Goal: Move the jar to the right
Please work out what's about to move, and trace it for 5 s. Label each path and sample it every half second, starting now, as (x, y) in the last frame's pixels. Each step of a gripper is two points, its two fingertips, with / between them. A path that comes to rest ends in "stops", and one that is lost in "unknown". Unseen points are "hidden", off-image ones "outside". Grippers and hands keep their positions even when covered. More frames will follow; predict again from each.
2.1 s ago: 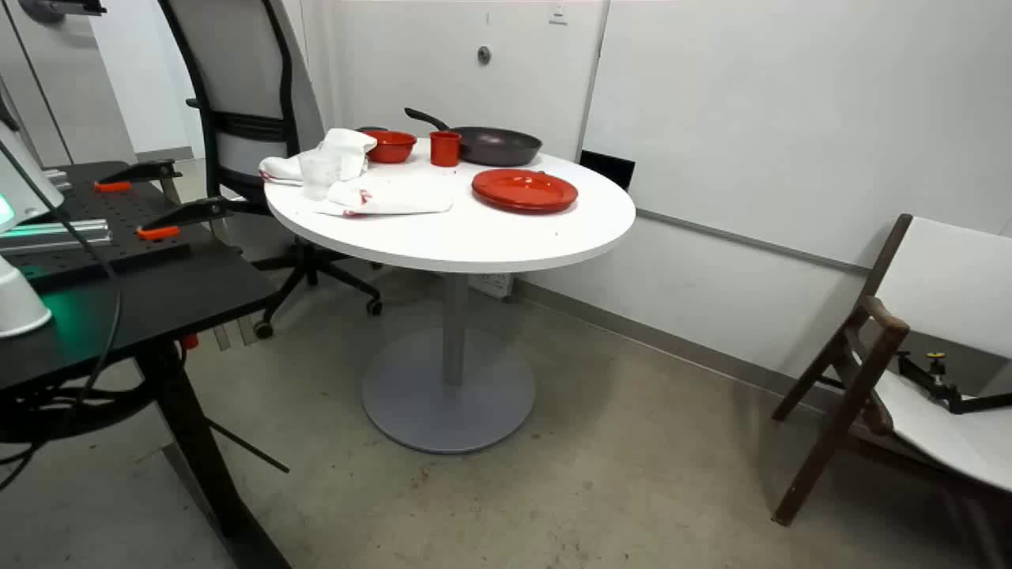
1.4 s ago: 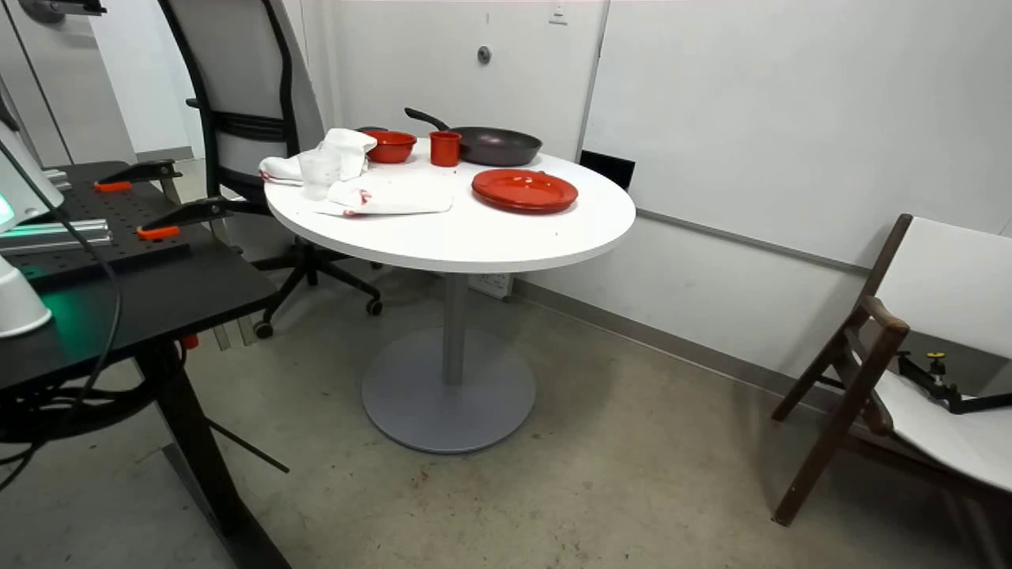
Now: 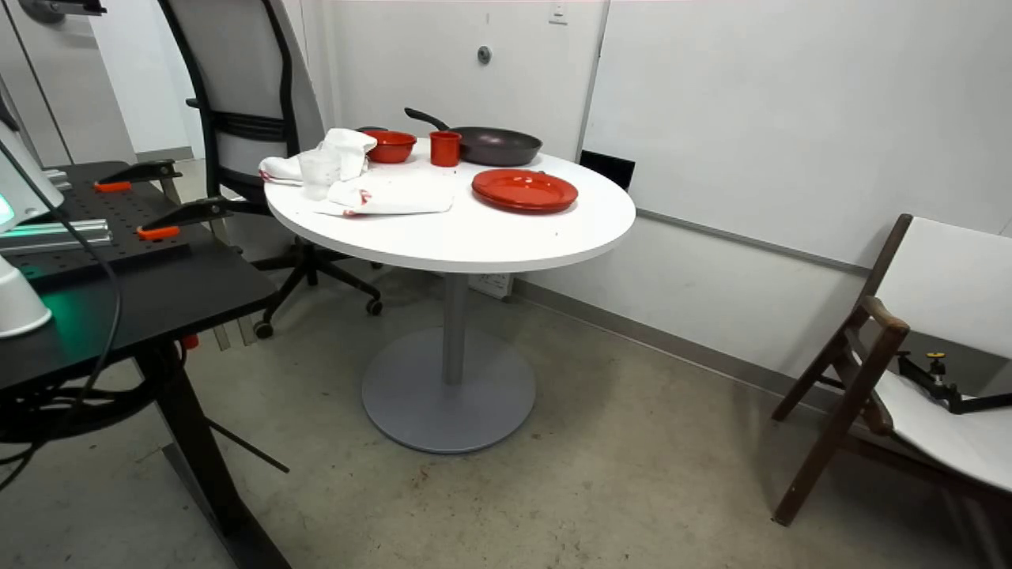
gripper: outside outside outside outside (247, 20)/(196, 12) (274, 63)/(224, 57) (306, 104)/(259, 99) (326, 125)/(280, 121) (326, 140)/(280, 136) (313, 155)/(266, 149) (305, 173)/(259, 166)

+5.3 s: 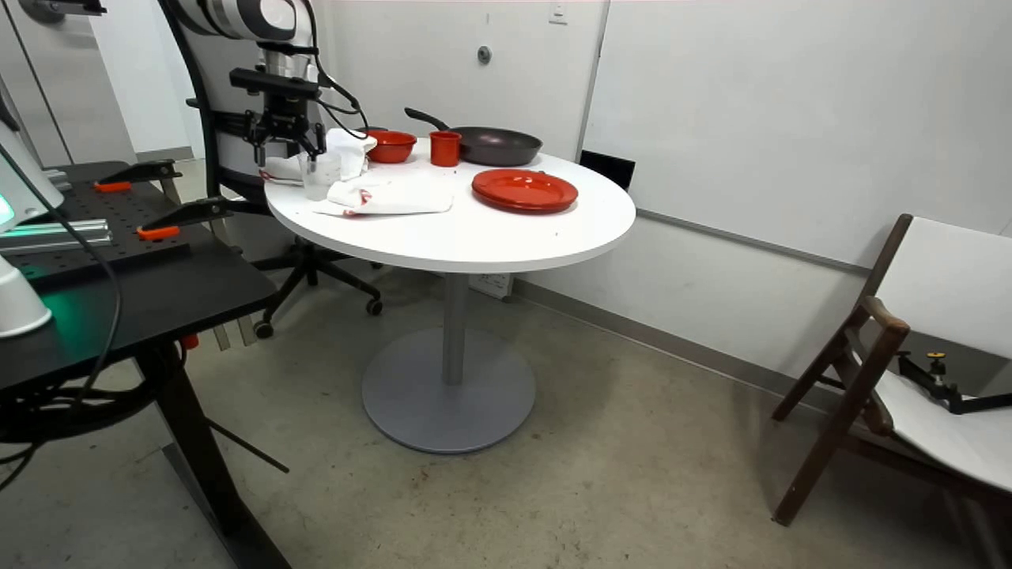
clear plastic measuring cup: (321, 175) (321, 175) (316, 172) (328, 139) (342, 106) (361, 81) (384, 94) (395, 110) (421, 130) (439, 148) (442, 162)
gripper: (308, 176)/(263, 170) (305, 181)/(276, 177) (297, 171)/(294, 171) (297, 152)/(295, 152) (326, 96)/(324, 96) (341, 74)/(340, 74) (365, 86)/(364, 86) (379, 104)/(377, 103) (408, 126)/(407, 126) (423, 144)/(422, 144) (426, 165)/(425, 165)

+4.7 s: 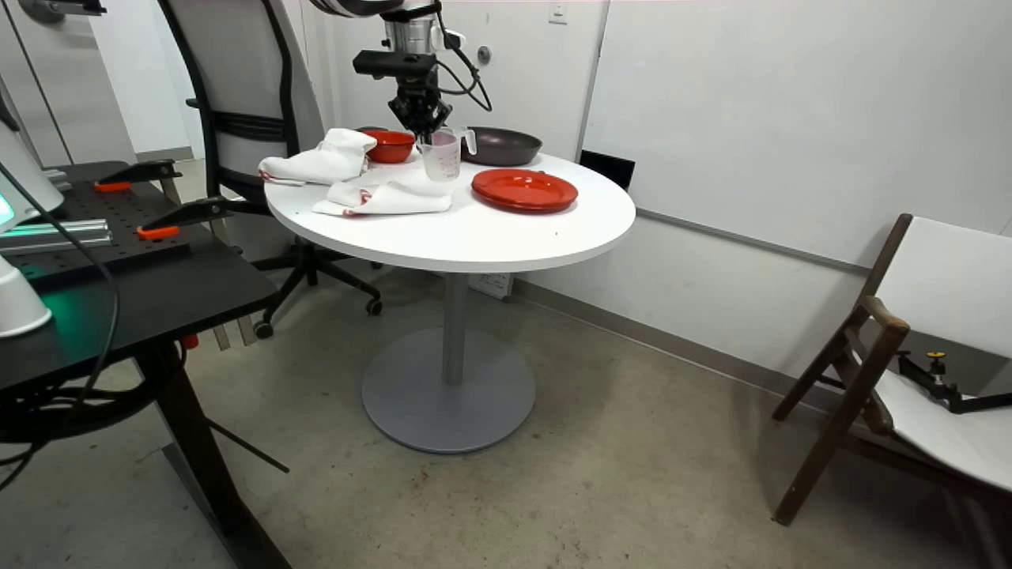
clear plastic measuring cup: (443, 155) (441, 168) (444, 175) (448, 183) (430, 198) (422, 203) stops
gripper: (427, 155)/(425, 155) (425, 171)/(423, 171) (425, 176)/(423, 176) (432, 185)/(430, 185) (414, 195)/(412, 195) (404, 204)/(402, 204) (410, 204)/(396, 202) (438, 171)/(402, 166) (409, 96)/(369, 88) (336, 32)/(290, 24) outside

